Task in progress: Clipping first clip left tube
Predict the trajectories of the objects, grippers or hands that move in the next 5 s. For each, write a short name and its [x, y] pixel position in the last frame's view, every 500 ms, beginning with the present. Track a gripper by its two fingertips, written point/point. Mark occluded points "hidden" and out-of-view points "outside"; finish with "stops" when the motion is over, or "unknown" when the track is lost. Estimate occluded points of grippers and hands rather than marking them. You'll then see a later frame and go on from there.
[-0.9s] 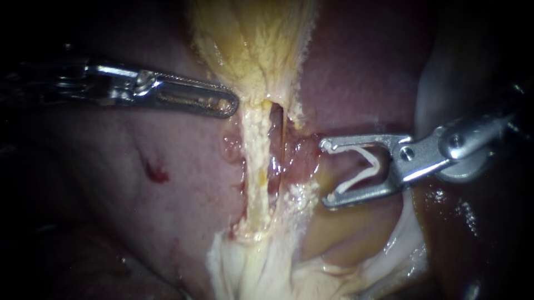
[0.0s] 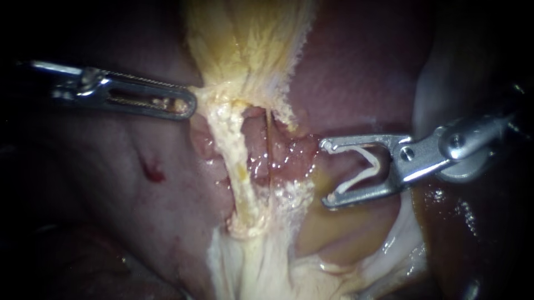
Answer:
white surgical clip: [354, 170] [345, 169] [319, 168] [297, 176] [288, 180] [281, 183] [270, 191] [259, 198] [247, 206] [241, 209] [236, 214]
left gripper: [195, 102]/[194, 107] [192, 99]/[191, 105] [195, 99]/[194, 106] [198, 100]/[197, 107] [199, 101]/[199, 108] [201, 101]/[200, 108] [204, 100]/[203, 106] [207, 98]/[206, 104] [210, 96]/[209, 102] [212, 94]/[211, 101] [212, 91]/[211, 97]
right gripper: [322, 143]/[323, 202] [314, 143]/[315, 201] [289, 145]/[289, 200] [270, 156]/[267, 207] [261, 161]/[260, 209] [254, 165]/[255, 211] [244, 172]/[243, 218] [235, 179]/[231, 226] [220, 188]/[220, 234] [211, 192]/[215, 237] [206, 199]/[212, 244]

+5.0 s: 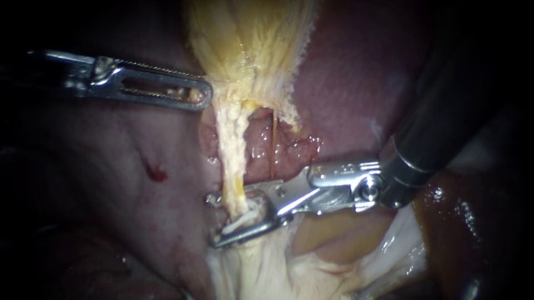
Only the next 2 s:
right gripper: [206, 199]/[212, 244] [204, 204]/[209, 249] [204, 207]/[208, 241] [201, 207]/[203, 230] [199, 208]/[199, 218]

